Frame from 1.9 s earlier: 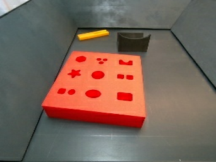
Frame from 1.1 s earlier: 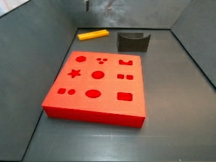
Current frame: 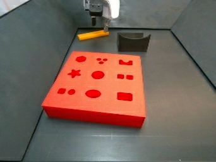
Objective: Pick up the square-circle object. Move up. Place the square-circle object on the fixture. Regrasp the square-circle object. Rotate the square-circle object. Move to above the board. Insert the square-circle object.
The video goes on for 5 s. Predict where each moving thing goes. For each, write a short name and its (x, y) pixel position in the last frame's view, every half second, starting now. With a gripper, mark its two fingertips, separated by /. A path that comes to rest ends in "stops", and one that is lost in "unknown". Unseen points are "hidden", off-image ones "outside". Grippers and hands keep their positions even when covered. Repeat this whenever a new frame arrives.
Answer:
yellow two-pronged square-circle peg: (93, 35) (93, 35) (93, 35) (93, 35) (93, 36) (93, 37) (94, 30) (93, 19) (92, 6) (91, 1) (103, 3)
gripper: (106, 32)/(95, 27) (101, 34)/(92, 29) (103, 39)/(95, 33) (101, 38)/(96, 34) (101, 37)/(97, 35) (101, 38)/(97, 36) (101, 31)/(97, 29) (101, 21)/(97, 19) (101, 7)/(96, 5) outside (116, 1)/(107, 1)

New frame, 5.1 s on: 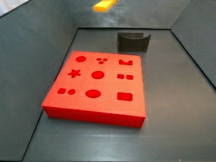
yellow two-pronged square-circle peg: (106, 4) (120, 5) (132, 5) (134, 5) (136, 4) (137, 6) (136, 16) (135, 27) (135, 36) stops
gripper: (118, 2)/(109, 1) (128, 2)/(117, 3) (139, 4)/(128, 6) (143, 4)/(133, 6) (143, 4)/(133, 5) (142, 10)/(132, 11) (140, 31)/(131, 31) (145, 40)/(125, 39) (148, 27)/(127, 26) (149, 15)/(126, 14) (136, 15)/(114, 14)

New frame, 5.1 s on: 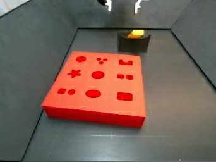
yellow two-pronged square-circle peg: (135, 36) (135, 36) (135, 36) (135, 36) (135, 36) (135, 36) (135, 36) (135, 36) (135, 36) (135, 36) (134, 31)
gripper: (134, 15)/(112, 14) (120, 23)/(98, 21) (115, 37)/(95, 31) (113, 39)/(98, 29) (110, 40)/(102, 26) (108, 40)/(106, 24) (109, 40)/(109, 23) (117, 40)/(117, 23) (125, 40)/(125, 23) (132, 40)/(131, 23) (137, 40)/(135, 23)

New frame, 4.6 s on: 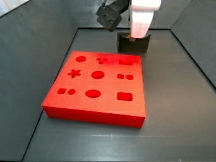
yellow two-pronged square-circle peg: (135, 36) (134, 30) (129, 21) (120, 9) (108, 3) (98, 3) (99, 5) (97, 7) stops
gripper: (132, 40)/(131, 23) (138, 40)/(136, 23) (133, 21)/(132, 14) (122, 4)/outside outside outside outside outside outside stops

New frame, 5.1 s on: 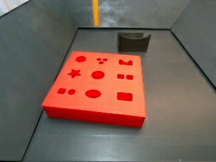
yellow two-pronged square-circle peg: (96, 8) (96, 16) (96, 23) (96, 28) (97, 30) stops
gripper: outside (91, 1)/(101, 1) (91, 19)/(101, 20) (92, 22)/(102, 22) (92, 22)/(102, 22) (86, 17)/(108, 17) (84, 1)/(108, 1) (84, 2)/outside (86, 3)/outside (89, 4)/outside (93, 4)/outside

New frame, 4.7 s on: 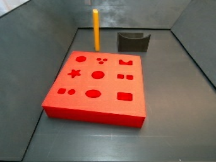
yellow two-pronged square-circle peg: (97, 30) (97, 30) (97, 30) (97, 30) (97, 30) (97, 30) (97, 30) (96, 30) (95, 29) (92, 21) (89, 14)
gripper: (90, 4)/outside (94, 4)/outside (99, 4)/outside (102, 4)/outside (105, 3)/outside (107, 2)/(85, 0) (107, 2)/(84, 2) (107, 16)/(85, 15) (101, 24)/(92, 24) (97, 13)/(87, 13) outside

